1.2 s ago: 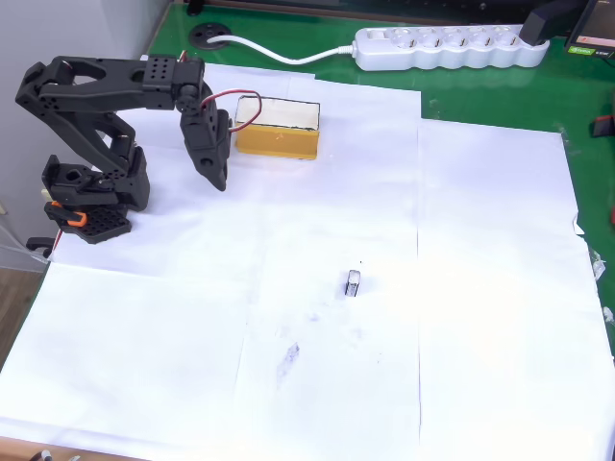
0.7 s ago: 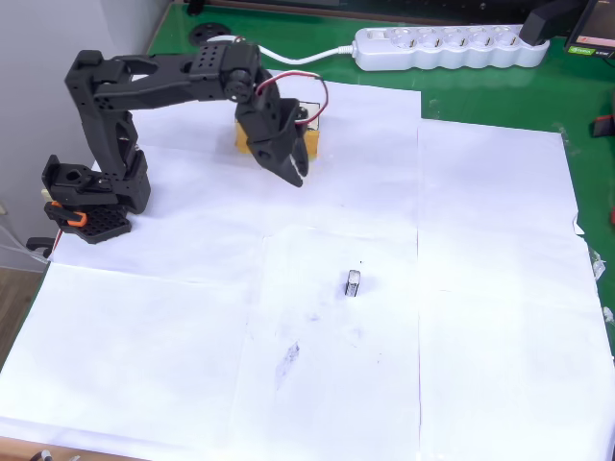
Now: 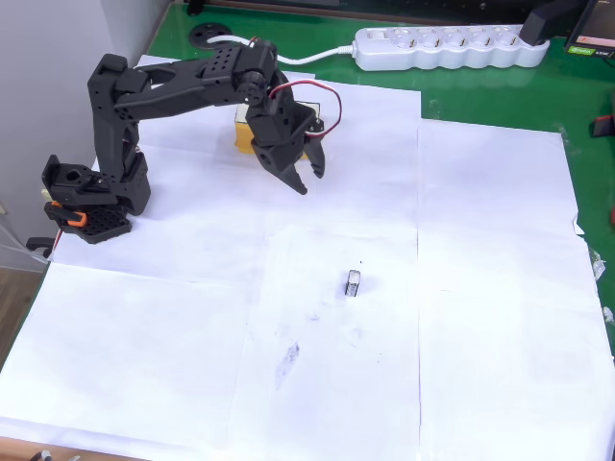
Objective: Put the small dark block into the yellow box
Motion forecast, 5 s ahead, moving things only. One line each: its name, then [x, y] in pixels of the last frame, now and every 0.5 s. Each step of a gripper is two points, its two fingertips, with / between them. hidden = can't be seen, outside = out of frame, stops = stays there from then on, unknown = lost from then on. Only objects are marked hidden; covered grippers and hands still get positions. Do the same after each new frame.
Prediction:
small dark-edged block: [353, 283] [353, 283] [353, 283] [353, 283] [353, 283] [353, 283] [353, 283] [353, 283] [344, 214] [309, 133] [272, 87]
black robot gripper: [305, 194]/[320, 178] [317, 229]/[320, 207] [328, 263]/[328, 238] [336, 278]/[335, 251] [343, 291]/[341, 261] [350, 293]/[348, 263] [354, 294]/[352, 267] [356, 293]/[354, 274] [348, 224]/[347, 212] [312, 142]/[310, 132] [275, 93]/[271, 85]

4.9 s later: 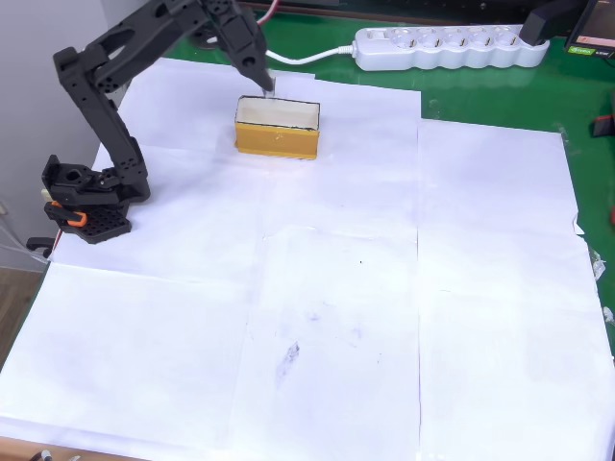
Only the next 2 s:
black robot gripper: [272, 91]/[268, 84] [279, 98]/[275, 90] [283, 99]/[275, 85] [274, 95]/[264, 68] [226, 158]/[223, 138]

